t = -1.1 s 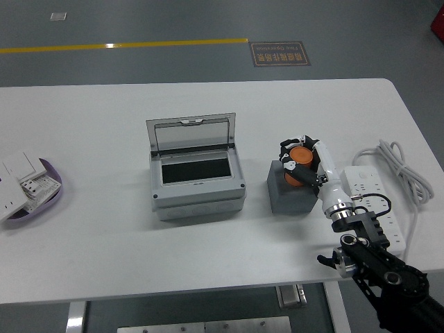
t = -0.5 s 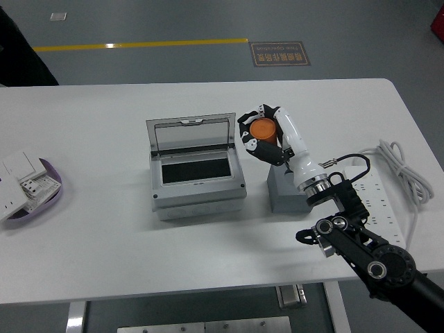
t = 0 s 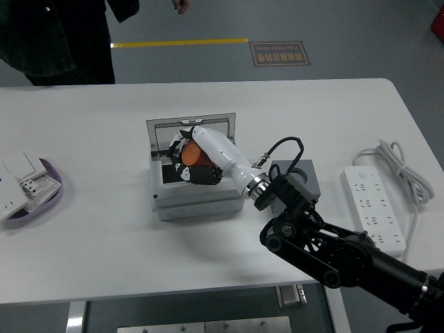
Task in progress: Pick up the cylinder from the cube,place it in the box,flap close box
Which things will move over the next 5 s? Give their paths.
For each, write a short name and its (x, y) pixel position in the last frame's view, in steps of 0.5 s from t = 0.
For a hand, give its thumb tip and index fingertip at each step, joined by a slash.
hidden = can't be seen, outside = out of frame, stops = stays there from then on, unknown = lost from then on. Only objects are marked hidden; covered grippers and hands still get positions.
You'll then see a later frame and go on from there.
orange cylinder: (198, 157) (193, 169) (192, 171) (193, 171) (199, 173) stops
grey box with transparent hinged lid: (196, 169) (196, 169) (196, 169) (196, 169) (196, 169) (196, 169) (196, 169) (197, 172) (198, 179) stops
white and black robot hand: (178, 168)/(170, 148) (175, 180)/(166, 153) (172, 183)/(165, 156) (167, 181)/(161, 158) (161, 167)/(157, 141) (173, 118)/(174, 90) (194, 112)/(198, 87) (186, 141)/(184, 117) (183, 164)/(175, 138) (209, 152)/(208, 131) (275, 119)/(277, 102)
human hand on the left: outside outside outside outside outside outside (170, 113)/(149, 155) (169, 117)/(150, 158) (158, 115)/(140, 156) (113, 78)/(99, 114) outside
human hand on the right: (176, 8)/(180, 13) (228, 58)/(230, 65) (272, 69)/(272, 74) (266, 63)/(265, 67) (259, 65)/(257, 71) (248, 85)/(252, 98) (225, 117)/(238, 147) (216, 117)/(243, 143) (215, 117)/(247, 133) (170, 103)/(184, 113) (2, 78)/(8, 82)

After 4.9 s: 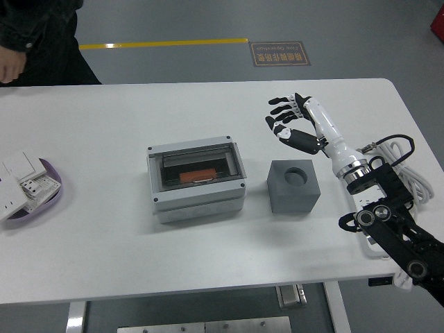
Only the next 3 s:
white and black robot hand: (266, 118)/(269, 102) (311, 126)/(309, 101) (314, 130)/(312, 103) (326, 134)/(319, 105) (329, 130)/(323, 101) (328, 124)/(321, 95) (323, 115)/(316, 85)

